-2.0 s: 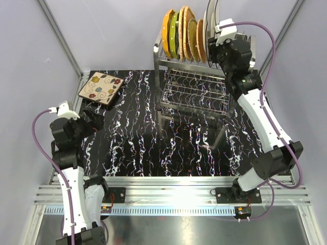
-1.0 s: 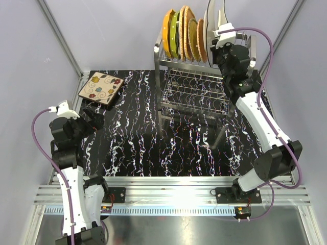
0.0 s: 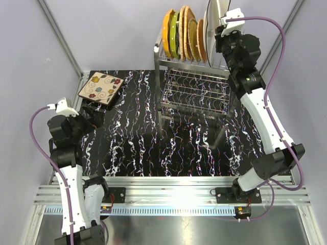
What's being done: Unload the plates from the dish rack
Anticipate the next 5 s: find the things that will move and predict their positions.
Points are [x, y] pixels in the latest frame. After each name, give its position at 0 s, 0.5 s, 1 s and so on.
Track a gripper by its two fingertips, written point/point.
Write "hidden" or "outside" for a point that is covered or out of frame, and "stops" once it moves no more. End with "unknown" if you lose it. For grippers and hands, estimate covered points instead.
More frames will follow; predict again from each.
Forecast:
white square plate: [225, 15] [224, 14] [230, 10] [233, 18] [218, 64] [205, 99] [196, 119] [192, 126] [187, 127] [184, 123] [183, 120]
robot's left gripper: [88, 119]/[103, 112] [89, 118]/[104, 111] [94, 118]/[107, 110] [103, 111]/[112, 102] [112, 106]/[116, 97] [135, 110]/[137, 103] [149, 119]/[151, 107] [163, 129]/[169, 115] [174, 139]/[181, 124] [177, 135]/[180, 130] [178, 130]/[178, 128]
robot's right gripper: [217, 29]/[220, 28] [218, 28]/[221, 27] [226, 24]/[229, 23] [235, 39]/[238, 37] [229, 77]/[232, 74] [214, 113]/[215, 110] [207, 127]/[208, 124] [203, 133]/[203, 130] [194, 133]/[193, 131] [190, 130]/[190, 128] [190, 130]/[190, 127]

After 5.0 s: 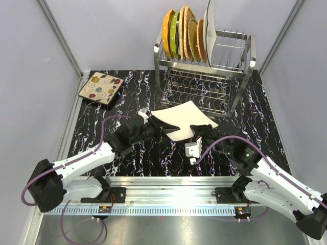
white square plate: [183, 120] [181, 121] [166, 130] [147, 129] [136, 126] [131, 118] [126, 109] [128, 101] [132, 97] [134, 97] [135, 97]
robot's left gripper: [178, 130]/[179, 128] [174, 129]/[175, 128] [159, 137]/[160, 136] [141, 135]/[142, 134] [130, 133]/[130, 132] [128, 121]/[128, 119] [124, 116]/[125, 115] [129, 108]/[130, 107] [133, 103]/[134, 102] [135, 107]/[136, 101] [136, 108]/[138, 98]
robot's right gripper: [190, 129]/[190, 127] [187, 141]/[187, 128] [188, 150]/[191, 131] [188, 150]/[194, 131] [189, 149]/[195, 130] [191, 145]/[200, 127] [192, 144]/[201, 126] [193, 142]/[203, 124] [196, 139]/[206, 122] stops

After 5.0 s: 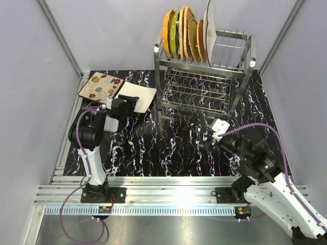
robot's left gripper: [136, 108]/[138, 98] [137, 111]/[140, 98] [137, 114]/[142, 102] [137, 117]/[143, 105] [131, 128]/[140, 117] [114, 114]/[129, 109] [97, 120]/[115, 118] [95, 126]/[113, 124] stops
robot's right gripper: [198, 138]/[208, 121] [198, 138]/[209, 121] [198, 138]/[208, 121] [197, 138]/[208, 121] [197, 133]/[208, 115] [188, 98]/[204, 84] [195, 51]/[217, 45] [200, 47]/[219, 42] [201, 44]/[216, 39] [202, 41]/[212, 37] [210, 38]/[211, 37]

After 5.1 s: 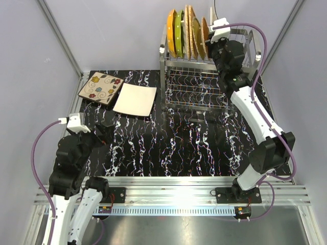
white square plate: [215, 30] [217, 26] [218, 21] [216, 18] [219, 15] [226, 11] [211, 39] [194, 76] [179, 107] [173, 121] [171, 120]
robot's left gripper: [95, 128]/[113, 125] [96, 125]/[114, 123] [97, 125]/[115, 123] [98, 124]/[116, 122] [103, 121]/[119, 118] [108, 118]/[121, 113] [116, 110]/[126, 105] [123, 104]/[127, 100] [132, 110]/[131, 105] [140, 118]/[140, 109] [151, 129]/[156, 116]
robot's right gripper: [210, 38]/[211, 37] [211, 36]/[212, 36] [213, 32]/[214, 32] [212, 27]/[213, 27] [213, 25]/[214, 24] [223, 23]/[224, 22] [218, 53]/[219, 52] [209, 90]/[210, 89] [195, 115]/[195, 114] [183, 128]/[183, 127] [178, 127]/[178, 125]

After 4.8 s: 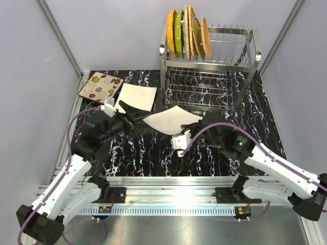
white square plate: [172, 120] [170, 120] [169, 118] [165, 117] [157, 117] [144, 119] [133, 115] [128, 106] [128, 95] [130, 93] [132, 92]
robot's left gripper: [147, 125]/[150, 112] [158, 132]/[163, 119] [160, 129]/[164, 119] [160, 125]/[161, 120] [157, 127]/[158, 125] [140, 127]/[141, 126] [129, 123]/[129, 122] [128, 114]/[129, 112] [128, 99]/[129, 98] [131, 95]/[131, 93] [134, 97]/[134, 96]
robot's right gripper: [181, 128]/[181, 126] [174, 128]/[174, 127] [172, 126]/[172, 125] [170, 126]/[170, 125] [170, 131]/[169, 122] [174, 135]/[178, 118] [177, 139]/[186, 121] [182, 131]/[195, 117] [183, 129]/[198, 115] [185, 127]/[199, 115] [185, 127]/[200, 114]

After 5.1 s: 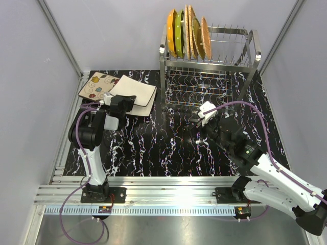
robot's left gripper: [134, 97]/[134, 96] [134, 98]/[135, 95] [135, 101]/[137, 94] [137, 106]/[139, 98] [138, 108]/[142, 98] [137, 109]/[142, 100] [137, 111]/[141, 102] [135, 113]/[140, 103] [128, 113]/[136, 105] [106, 115]/[122, 110] [100, 127]/[116, 122]
robot's right gripper: [185, 126]/[200, 114] [186, 126]/[200, 114] [186, 126]/[201, 114] [186, 126]/[201, 114] [186, 126]/[201, 114] [187, 125]/[202, 114] [187, 125]/[202, 114] [187, 125]/[202, 114] [184, 119]/[200, 105] [182, 87]/[201, 74] [195, 43]/[215, 39]

